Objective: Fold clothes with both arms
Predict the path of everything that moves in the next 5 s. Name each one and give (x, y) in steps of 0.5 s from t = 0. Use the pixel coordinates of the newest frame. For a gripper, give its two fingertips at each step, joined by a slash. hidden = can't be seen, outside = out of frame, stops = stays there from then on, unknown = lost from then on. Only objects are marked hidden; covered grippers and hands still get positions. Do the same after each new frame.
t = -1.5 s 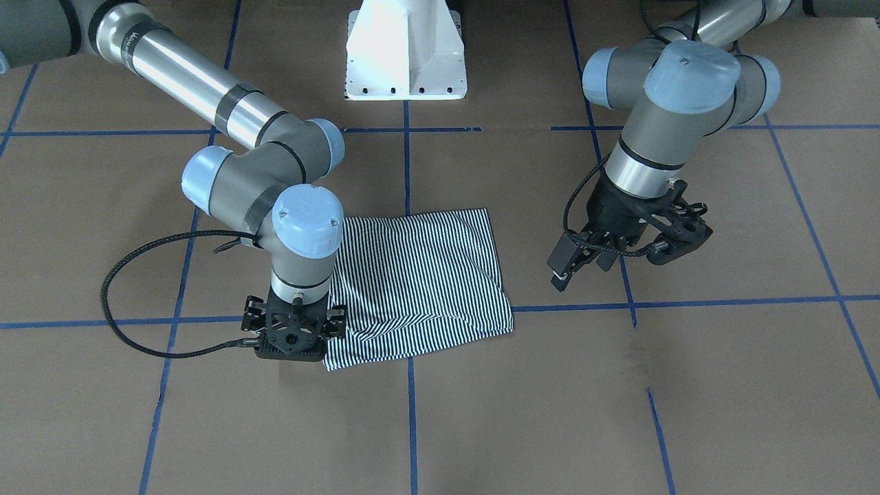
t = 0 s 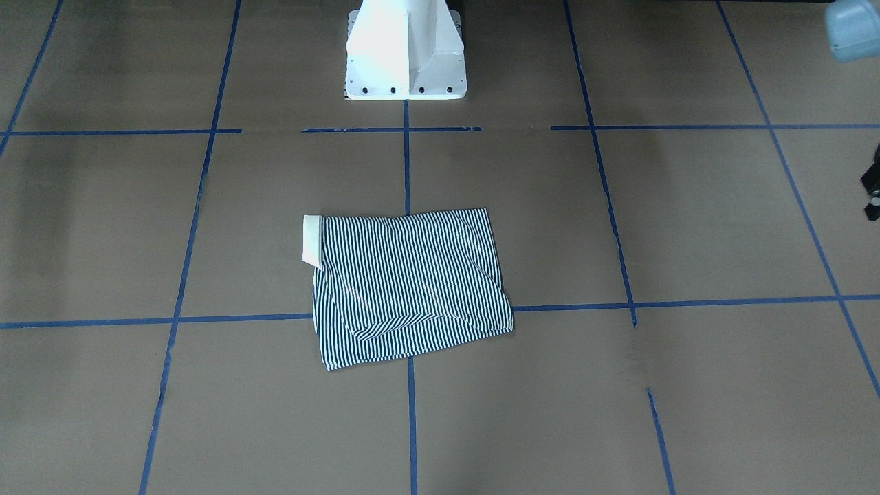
robot's left gripper: outside/(876, 217) outside outside outside outside outside outside outside outside outside outside

